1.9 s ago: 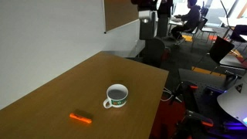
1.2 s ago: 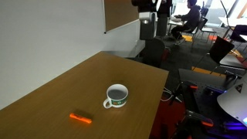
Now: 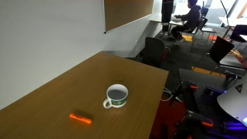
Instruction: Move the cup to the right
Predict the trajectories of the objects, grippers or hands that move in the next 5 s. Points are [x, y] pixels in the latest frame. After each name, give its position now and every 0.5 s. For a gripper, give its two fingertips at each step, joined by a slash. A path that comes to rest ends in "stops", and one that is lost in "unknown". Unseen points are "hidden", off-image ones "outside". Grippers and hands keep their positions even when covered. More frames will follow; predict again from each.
gripper: [165, 21]/[164, 31] [154, 22]/[156, 31] [152, 24]/[153, 33] [147, 29]/[148, 38] [138, 46]/[138, 54] [136, 58]/[136, 66] [130, 64]/[129, 73] [126, 70]/[125, 79] [126, 71]/[125, 80] [124, 75]/[123, 84] [121, 77]/[120, 87]

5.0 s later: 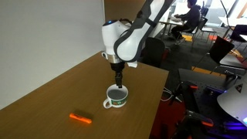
white cup with green band: [117, 96] [117, 96] [115, 96] [114, 96] [114, 93] [113, 85] [114, 76] [115, 72] [115, 70] [115, 69] [116, 68]
gripper: [121, 77]/[120, 87] [118, 81]/[118, 91] [116, 86]/[117, 90] [115, 88]/[115, 89] [114, 85]/[115, 87] [115, 78]/[115, 80] [117, 71]/[117, 72] [118, 67]/[118, 68] [119, 66]/[118, 67] [120, 65]/[119, 66] [121, 65]/[121, 65]

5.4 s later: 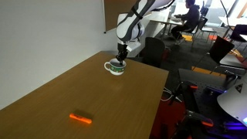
gripper: [122, 64]/[121, 65] [123, 64]/[122, 64] [124, 64]/[123, 65] [123, 64]/[122, 65] [123, 63]/[120, 64] [121, 63]/[118, 65] [122, 64]/[118, 66] [125, 62]/[121, 65] [127, 60]/[120, 66] [124, 61]/[116, 69] [120, 67]/[113, 77]

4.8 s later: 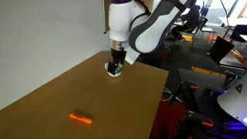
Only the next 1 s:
gripper: [121, 64]/[113, 74] [119, 70]/[113, 81] [119, 71]/[113, 81]

